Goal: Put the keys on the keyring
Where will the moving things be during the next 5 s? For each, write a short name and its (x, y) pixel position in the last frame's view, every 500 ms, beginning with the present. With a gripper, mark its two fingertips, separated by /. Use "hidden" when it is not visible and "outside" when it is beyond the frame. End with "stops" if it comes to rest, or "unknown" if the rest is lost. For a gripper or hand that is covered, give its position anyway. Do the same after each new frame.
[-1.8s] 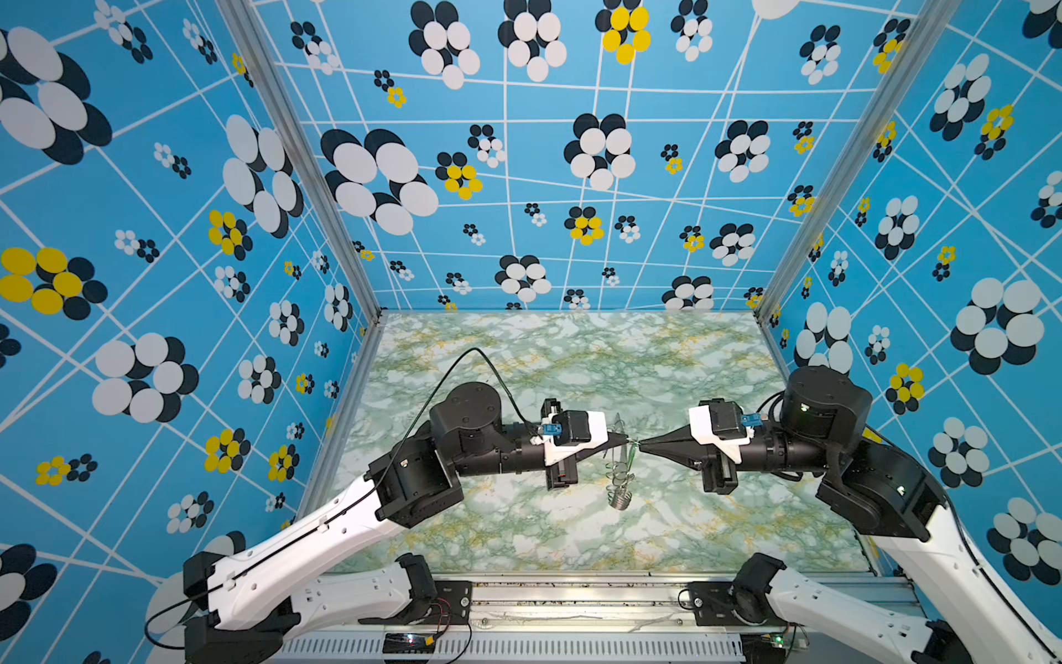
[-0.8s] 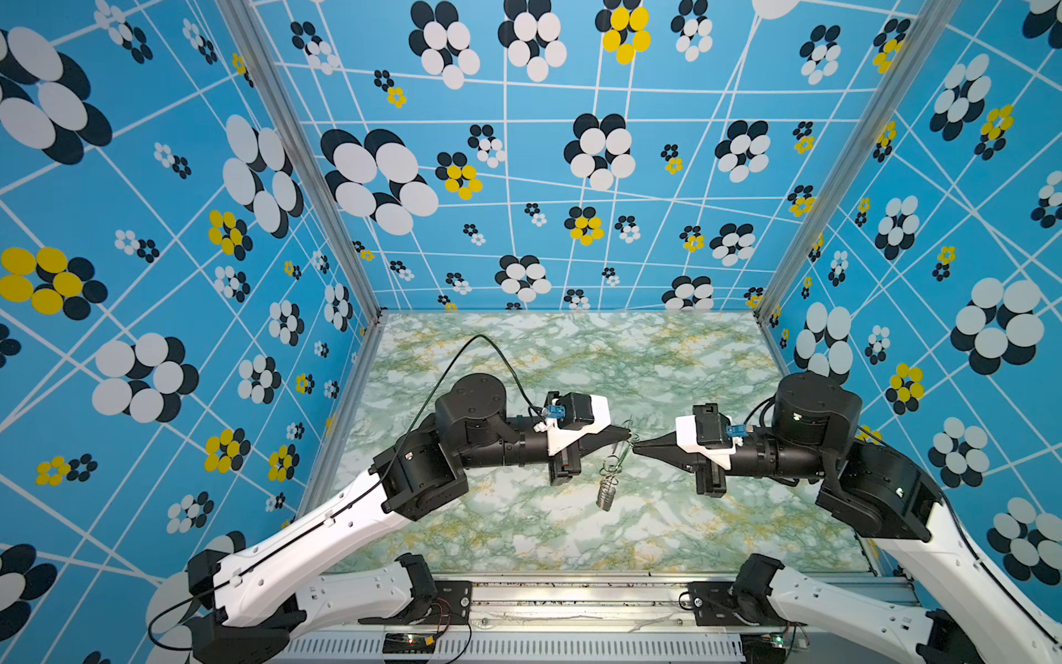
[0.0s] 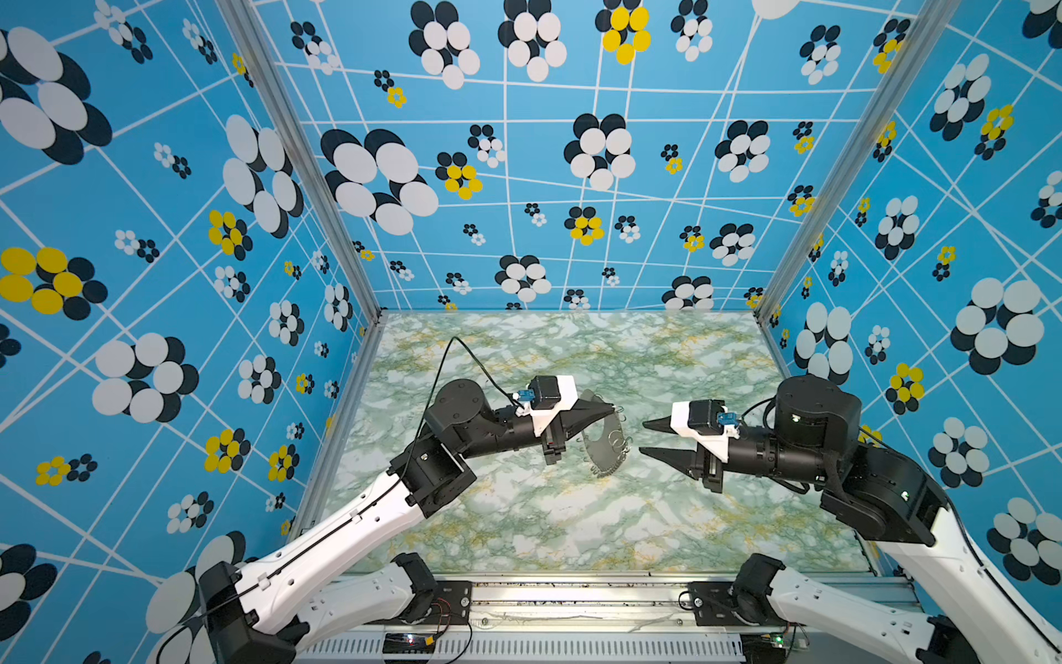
robot's right gripper: (640, 448)/(643, 425) (634, 404)/(639, 383) (631, 418)/(634, 396) (636, 421)/(638, 401) (637, 413)/(639, 400) (634, 414)/(635, 402) (632, 417)/(633, 406) stops

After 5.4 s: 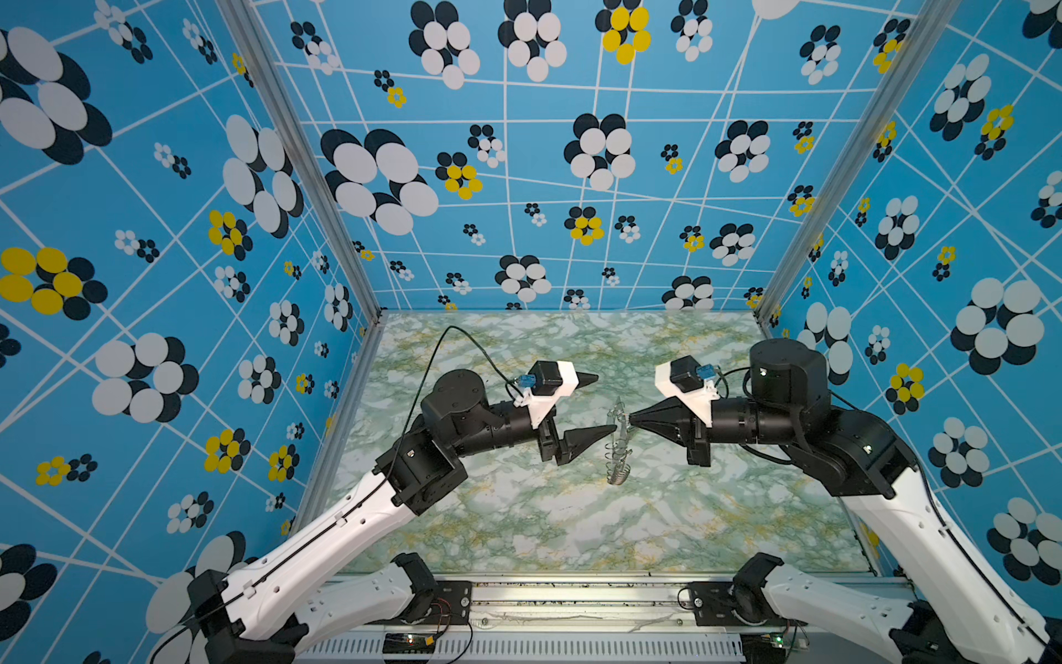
robot's left gripper: (598, 380)/(615, 426) (609, 411)/(615, 429) (618, 422)/(620, 429) stops

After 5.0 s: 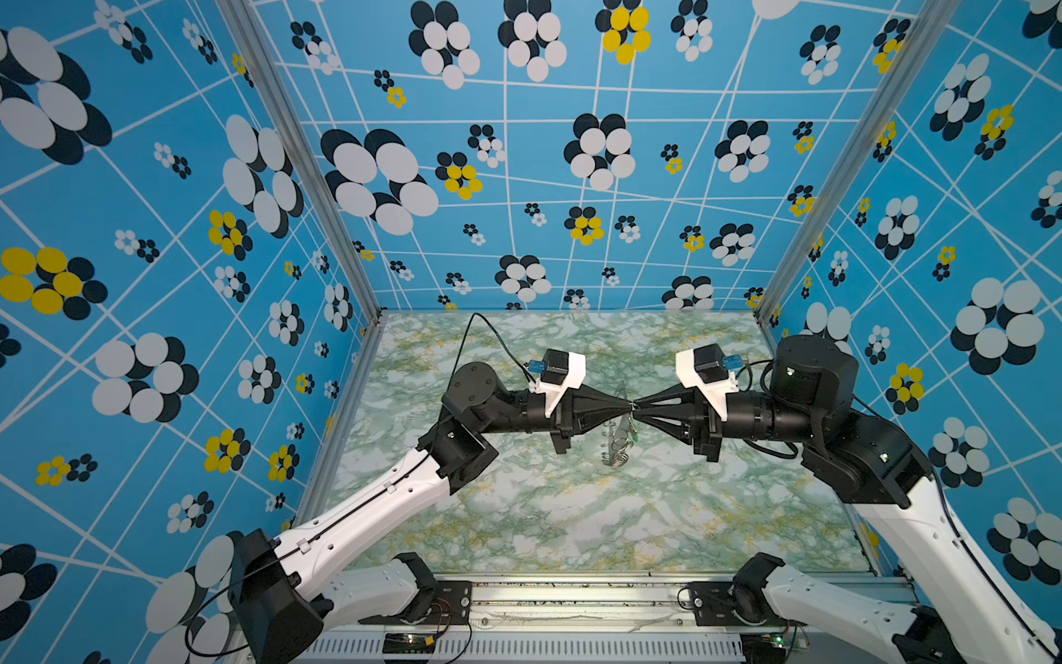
metal keyring plate with rings: (619, 430) (623, 434) (619, 447) (619, 432) (616, 447) (619, 437) (622, 439) (617, 448) (618, 442) (614, 448) (611, 453)
robot's left gripper: (625, 424)/(626, 426) (624, 423)/(625, 427) (625, 425)/(625, 425) (619, 415)/(619, 415) (623, 408)/(623, 408) (624, 402)/(624, 402) (628, 394)/(629, 395) (627, 391)/(627, 391) (628, 396)/(628, 397) (628, 402)/(628, 403) (630, 405)/(630, 406)
robot's right gripper: (628, 425)/(628, 425) (628, 426)/(628, 426) (628, 426)/(628, 426) (634, 434)/(638, 413) (627, 434)/(630, 410) (624, 422)/(624, 422) (616, 417)/(616, 416) (628, 433)/(630, 416) (648, 433)/(652, 409) (646, 413)/(649, 399) (635, 414)/(636, 404)

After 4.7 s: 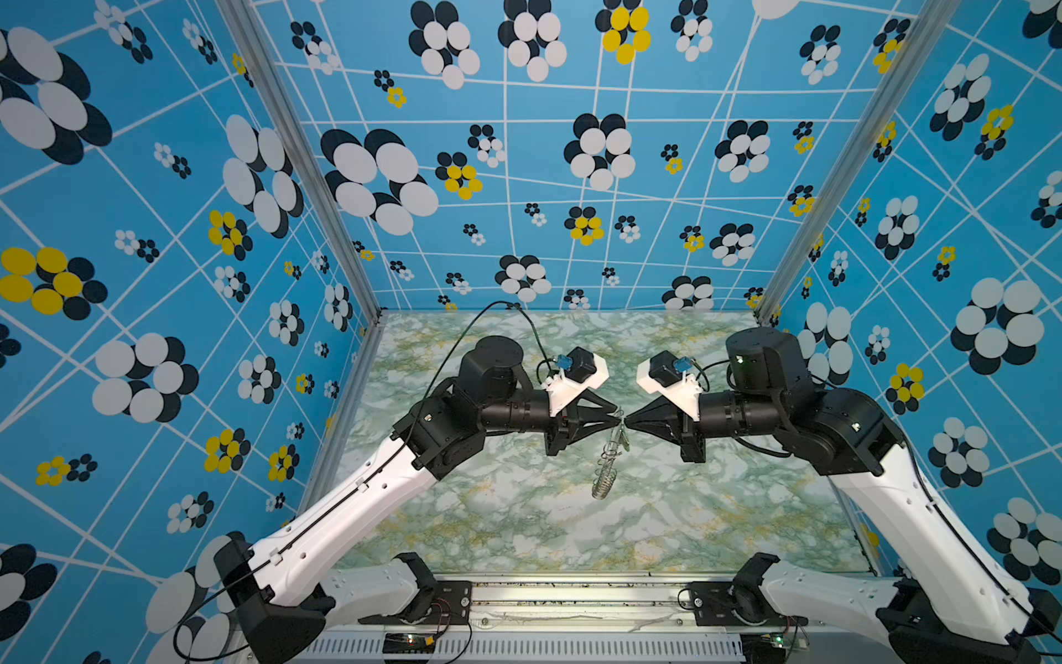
robot's left gripper: (628, 403)/(629, 404) (631, 406)/(631, 407) (631, 406)/(631, 407) (629, 406)/(629, 407) (629, 406)/(630, 407) (620, 398)/(623, 419) stops
robot's right gripper: (638, 417)/(639, 404) (634, 413)/(634, 405) (633, 415)/(634, 404) (633, 413)/(634, 406) (633, 409)/(633, 409) (634, 416)/(634, 416) (630, 421)/(630, 421) stops

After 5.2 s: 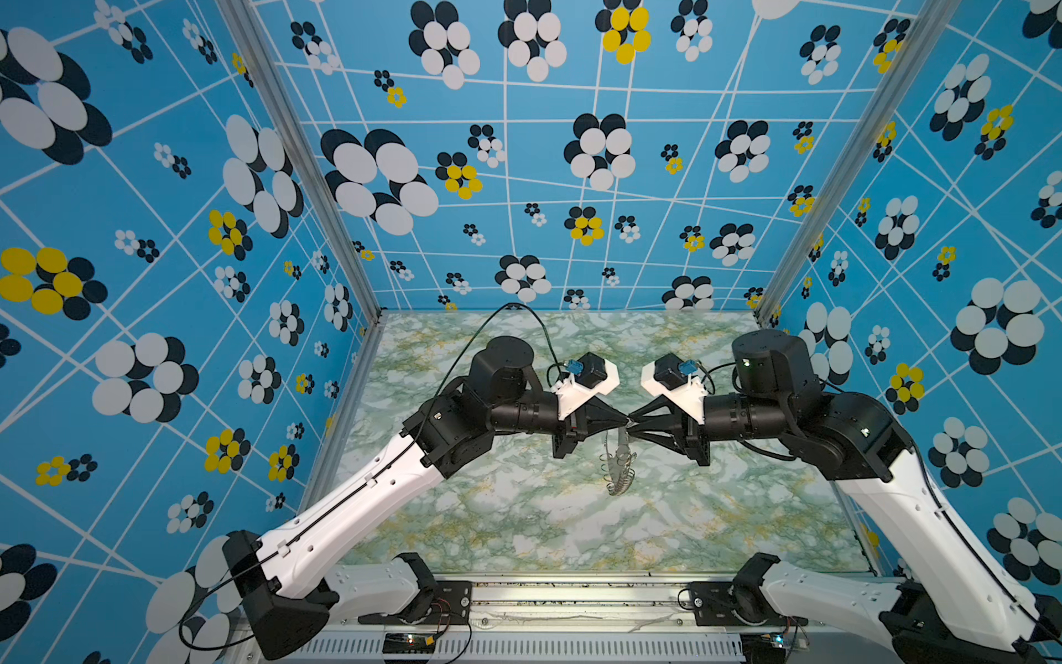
metal keyring plate with rings: (616, 455) (617, 447) (619, 439) (618, 427) (614, 411) (616, 410) (622, 419) (627, 427) stops
green-headed key: (631, 440) (632, 433) (634, 423) (635, 414) (634, 406) (636, 405) (638, 409) (640, 412) stops
robot's left gripper: (625, 424)/(625, 425) (627, 416)/(627, 417) (632, 404)/(632, 405) (636, 392)/(637, 393) (642, 380)/(642, 381) (639, 380)/(639, 381) (637, 384)/(637, 385) stops
robot's right gripper: (627, 427)/(627, 427) (633, 433)/(636, 414) (633, 428)/(634, 419) (629, 418)/(629, 417) (623, 405)/(623, 404) (638, 440)/(641, 416) (663, 429)/(667, 403) (644, 406)/(646, 392) (640, 400)/(641, 393) stops

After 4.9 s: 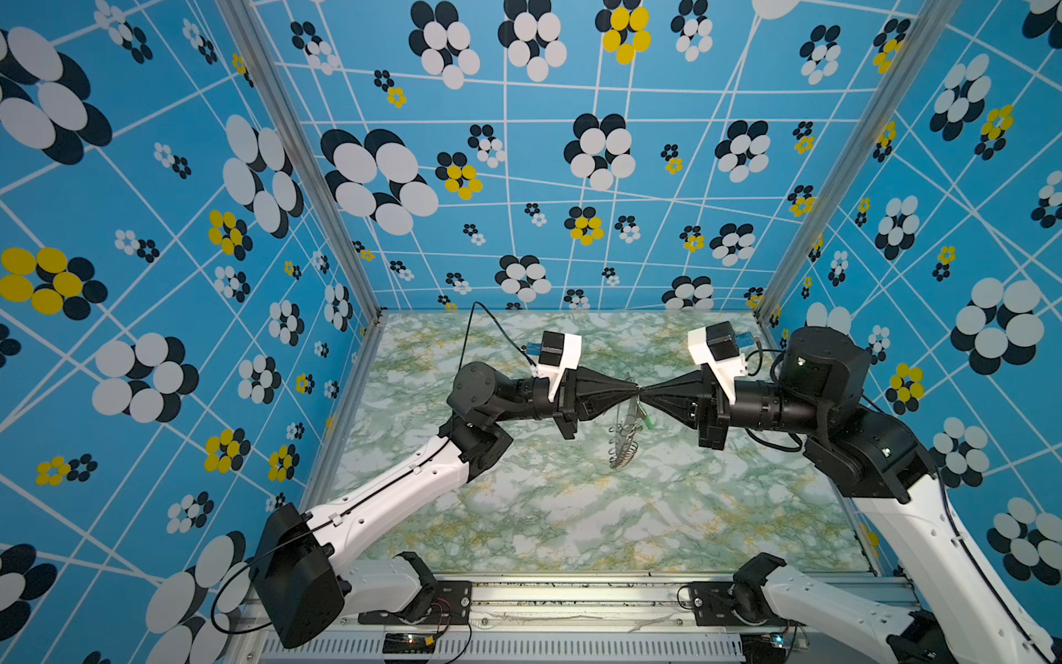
metal keyring plate with rings: (624, 428) (627, 434) (623, 443) (618, 448) (619, 445) (620, 445) (621, 436) (622, 423) (619, 417) (627, 390) (619, 405)
green-headed key: (644, 417) (640, 422) (636, 433) (631, 438) (631, 438) (633, 437) (633, 423) (634, 408) (634, 405) (632, 392) (640, 395)
robot's left gripper: (637, 390)/(637, 390) (635, 388)/(636, 398) (623, 392)/(629, 415) (624, 404)/(628, 418) (628, 413)/(629, 416) (630, 415)/(630, 416) (631, 401)/(631, 402) (633, 385)/(633, 385) (636, 379)/(636, 380) (645, 372)/(645, 372) (644, 372)/(644, 373)
robot's right gripper: (640, 395)/(640, 395) (640, 402)/(640, 402) (635, 418)/(635, 418) (628, 422)/(628, 422) (629, 421)/(629, 421) (629, 422)/(629, 422) (636, 429)/(639, 411) (632, 422)/(635, 407) (632, 408)/(632, 407) (623, 399)/(623, 398) (624, 418)/(627, 402)

